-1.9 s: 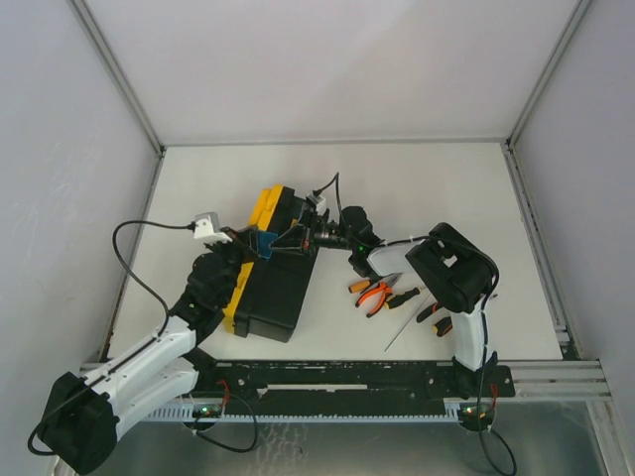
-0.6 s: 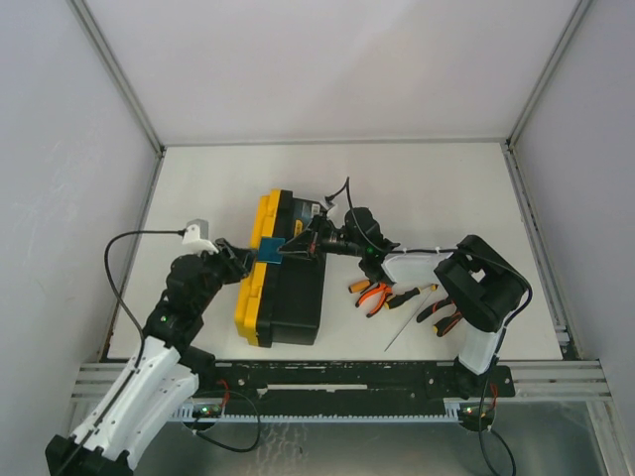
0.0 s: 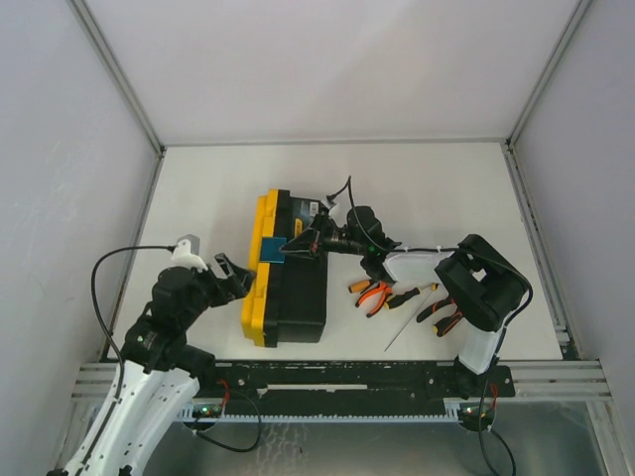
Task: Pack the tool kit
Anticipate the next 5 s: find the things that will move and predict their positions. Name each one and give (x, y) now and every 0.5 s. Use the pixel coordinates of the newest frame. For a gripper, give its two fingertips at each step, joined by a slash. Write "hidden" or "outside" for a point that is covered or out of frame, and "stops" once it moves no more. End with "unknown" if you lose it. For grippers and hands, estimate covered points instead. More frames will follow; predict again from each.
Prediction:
black toolbox with yellow lid: (286, 268) (289, 267) (294, 262) (300, 258) (307, 246) (313, 237) (319, 229) (322, 224) (322, 213) (379, 205) (397, 203)
orange-handled screwdriver: (375, 280) (375, 280) (375, 280) (375, 280) (377, 279) (379, 278) (381, 277) (383, 275) (387, 273) (389, 277) (389, 279)
red-handled screwdriver: hidden hidden hidden hidden (389, 273) (390, 272) (391, 272) (393, 271) (397, 272) (406, 278) (409, 280)
robot's left gripper: (228, 282)/(255, 274) (237, 276)/(266, 274) (254, 288)/(287, 291) (268, 278)/(293, 278) (282, 272)/(308, 272) (288, 268)/(313, 267) (296, 265)/(321, 266) (301, 265)/(326, 267) (303, 266)/(329, 270) (302, 321)/(306, 323) (285, 297)/(302, 304)
robot's right gripper: (279, 251)/(279, 251) (280, 249)/(280, 249) (281, 250)/(281, 250) (289, 239)/(289, 239) (298, 229)/(298, 229) (302, 223)/(302, 223) (313, 220)/(313, 220) (318, 219)/(318, 219) (318, 219)/(318, 219) (332, 218)/(332, 218) (366, 203)/(379, 200)

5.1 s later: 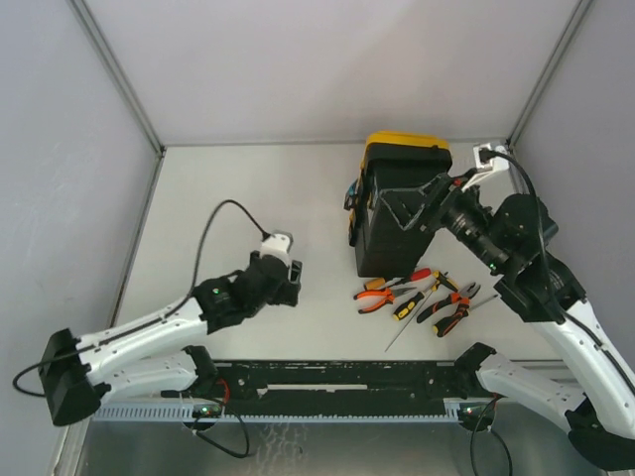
black toolbox with yellow lid: (398, 203) (398, 203) (398, 203) (393, 201) (338, 191) (309, 194) (319, 198) (323, 214) (322, 237) stops
robot's left gripper: (274, 279)/(299, 285) (286, 214)/(318, 219) (328, 190)/(353, 198) (366, 188)/(385, 193) (310, 194)/(326, 197) (291, 211)/(305, 213) (305, 219)/(319, 222) (303, 278)/(315, 283) (312, 307)/(320, 311) (262, 284)/(286, 290) (237, 271)/(266, 270)
robot's right gripper: (381, 190)/(404, 186) (419, 181)/(459, 188) (416, 188)/(449, 193) (404, 186)/(430, 188) (341, 185)/(365, 180) (315, 195)/(337, 182) (328, 205)/(350, 195) (331, 275)/(353, 261) (323, 323)/(339, 310) (336, 261)/(362, 254) (307, 218)/(338, 217)

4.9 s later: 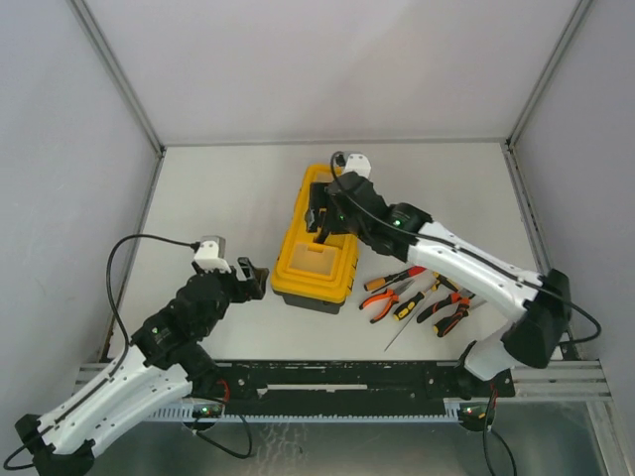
black toolbox with yellow lid: (322, 237) (318, 233) (297, 234) (292, 237) (293, 237) (297, 231) (300, 237) (301, 241) (301, 241) (298, 237) (281, 220)
black tool tray: hidden hidden hidden (284, 246) (284, 246) (284, 246) (284, 246) (284, 246) (284, 246) (280, 241) (267, 223)
robot's left gripper: (237, 271)/(266, 269) (233, 273)/(263, 270) (223, 274)/(253, 269) (232, 267)/(261, 263) (278, 229)/(304, 233) (290, 214)/(317, 219) (239, 247)/(271, 244) (233, 263)/(264, 256) (233, 259)/(260, 249) (245, 255)/(271, 246) (243, 253)/(267, 242)
robot's right gripper: (307, 217)/(339, 216) (314, 213)/(317, 213) (300, 209)/(303, 209) (307, 199)/(309, 199) (319, 187)/(320, 189) (336, 175)/(343, 182) (371, 161)/(386, 173) (350, 196)/(373, 193) (330, 282)/(356, 272) (327, 272)/(349, 272) (322, 233)/(345, 232)

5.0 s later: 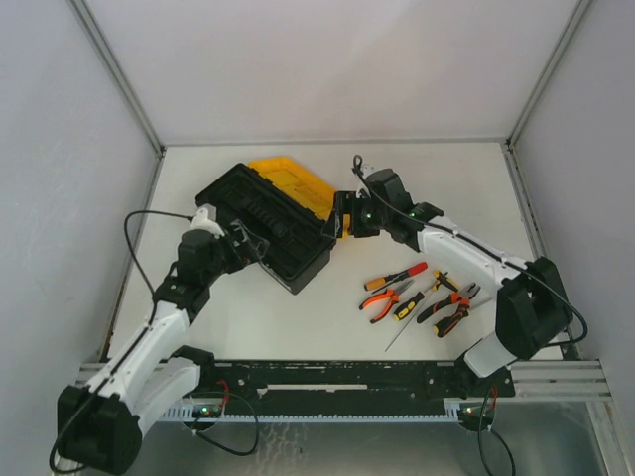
black tool tray: (266, 221) (266, 221) (266, 221) (266, 221) (266, 221) (271, 198) (278, 232) (286, 284) (296, 310) (299, 298) (283, 313)
robot's left gripper: (241, 253)/(265, 241) (191, 266)/(215, 247) (172, 280)/(199, 261) (160, 281)/(192, 265) (162, 281)/(195, 265) (162, 281)/(195, 265) (144, 290)/(175, 268) (140, 294)/(170, 270) stops
robot's right gripper: (323, 231)/(346, 230) (269, 209)/(289, 193) (247, 217)/(262, 202) (252, 223)/(264, 212) (255, 216)/(260, 211) (255, 186)/(260, 181) (294, 261)/(297, 254) (289, 317)/(290, 309) (289, 308)/(291, 302) (288, 301)/(289, 294) (277, 318)/(278, 311)

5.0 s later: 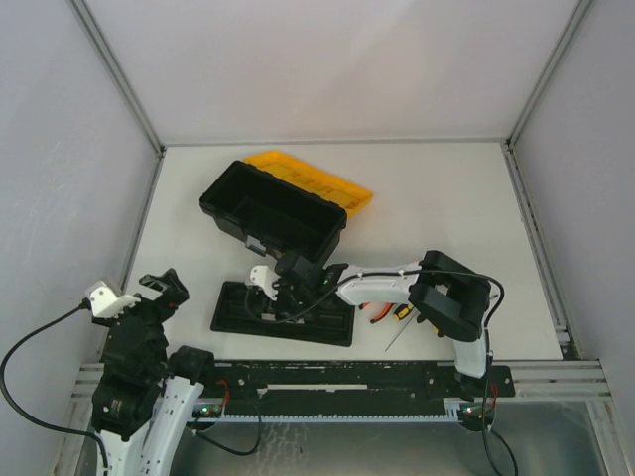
long T-handle wrench: (419, 308) (419, 308) (419, 308) (419, 308) (419, 308) (419, 308) (418, 303) (415, 297) (417, 299) (417, 299) (416, 294)
robot's left gripper: (140, 294)/(170, 270) (140, 294)/(170, 270) (151, 286)/(183, 266) (154, 284)/(187, 265) stops
robot's right gripper: (277, 318)/(278, 311) (271, 321)/(276, 295) (344, 273)/(368, 258) (441, 272)/(466, 287) (417, 273)/(439, 279) (428, 269)/(449, 278) (443, 277)/(459, 286) (428, 264)/(446, 271) (422, 263)/(444, 270) (426, 268)/(434, 272) (429, 269)/(431, 270)

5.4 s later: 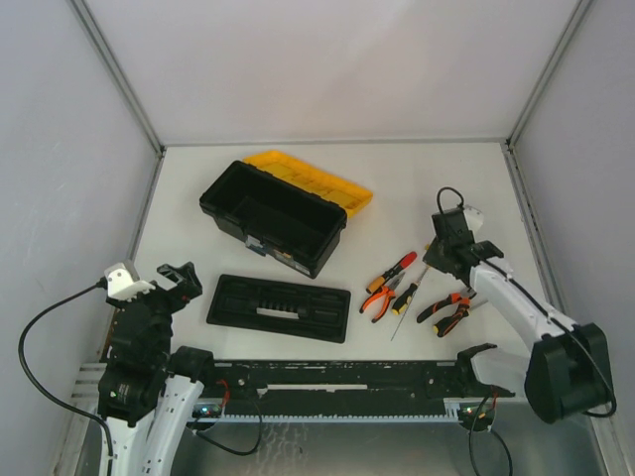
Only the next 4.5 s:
long T-handle wrench: (416, 291) (354, 286) (300, 282) (303, 285) (305, 288) (300, 288) (300, 288) (301, 290) (299, 297) (298, 297)
robot's left gripper: (156, 282)/(189, 263) (165, 277)/(197, 263) (223, 262)/(250, 267) (284, 283)/(301, 303) (286, 285)/(302, 304) (297, 304)/(298, 305) (286, 301)/(286, 301) (289, 303)/(289, 303) stops
robot's right gripper: (429, 259)/(431, 260) (365, 265)/(367, 267) (335, 259)/(336, 261) (333, 261)/(334, 263) (334, 258)/(335, 260) (330, 257)/(331, 259) (326, 266)/(351, 271) (352, 279)/(372, 261) (344, 278)/(357, 267) (332, 271)/(341, 265)

